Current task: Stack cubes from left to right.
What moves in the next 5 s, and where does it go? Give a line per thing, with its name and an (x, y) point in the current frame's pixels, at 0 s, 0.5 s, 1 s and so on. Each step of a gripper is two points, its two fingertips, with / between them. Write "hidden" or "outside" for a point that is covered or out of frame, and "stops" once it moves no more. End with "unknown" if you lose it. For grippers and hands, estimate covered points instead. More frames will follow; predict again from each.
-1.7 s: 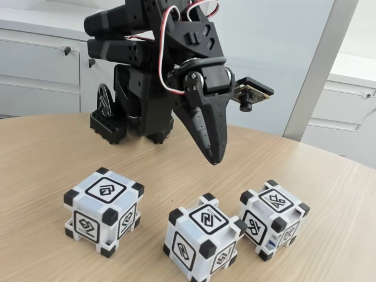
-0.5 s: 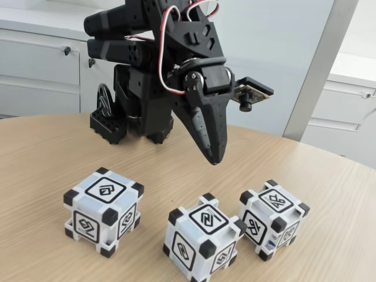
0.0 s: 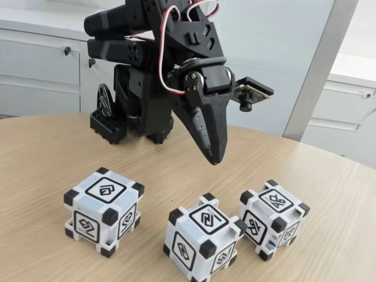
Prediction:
gripper: (215, 162)/(215, 162) (213, 153)/(213, 153) (242, 151)/(279, 164) (237, 168)/(290, 204) (250, 188)/(304, 229) (244, 200)/(297, 242) (241, 202)/(294, 243) (249, 214)/(296, 254) (250, 214)/(292, 246) (258, 209)/(294, 233) (260, 209)/(293, 233)

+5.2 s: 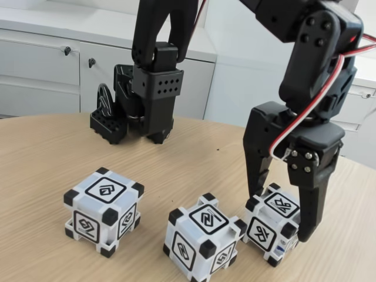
white cube with scissor-like symbols: (278, 224) (303, 174) (288, 136) (208, 124) (145, 140) (128, 160) (121, 154) (119, 154) (106, 156) (98, 158) (101, 161)
gripper: (260, 209)/(293, 233) (296, 180)/(341, 195) (285, 122)/(332, 124) (193, 125)/(214, 128) (148, 151)/(150, 171) (128, 152)/(122, 174) (121, 142)/(119, 166) (121, 142)/(119, 166) (117, 146)/(113, 174) (105, 145)/(98, 172) (108, 148)/(104, 178)

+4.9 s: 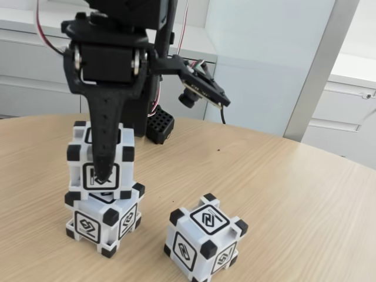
white cube with chain-link symbols: (204, 238) (204, 238) (204, 238) (204, 238) (204, 238) (204, 238) (204, 238) (204, 238) (202, 238) (199, 236) (206, 227)
gripper: (108, 148)/(104, 178) (108, 146)/(102, 191) (107, 138)/(115, 196) (130, 121)/(168, 175) (155, 123)/(214, 173) (165, 172)/(230, 223) (172, 211)/(246, 261) (167, 221)/(222, 272) (171, 233)/(211, 277) (172, 233)/(204, 268) (177, 225)/(211, 259)

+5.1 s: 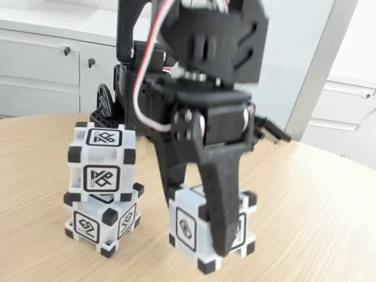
white cube with chain-link symbols: (211, 223) (245, 130) (228, 59) (181, 78) (147, 90) (134, 90) (129, 90) (107, 88) (98, 99) (92, 108) (89, 113)
gripper: (181, 220)/(217, 253) (204, 149)/(250, 146) (184, 81)/(214, 61) (123, 77)/(117, 56) (117, 101)/(112, 99) (112, 100)/(106, 102) (109, 99)/(99, 101) (95, 96)/(77, 97) (94, 96)/(74, 96) (93, 95)/(73, 95) (99, 86)/(85, 79)

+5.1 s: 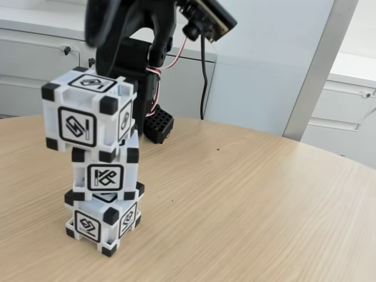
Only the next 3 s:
gripper: (99, 78)/(85, 63) (134, 63)/(135, 53) (218, 61)/(218, 61) (246, 77)/(246, 77) (225, 156)/(225, 156) (211, 166)/(211, 166) (204, 167)/(204, 167)

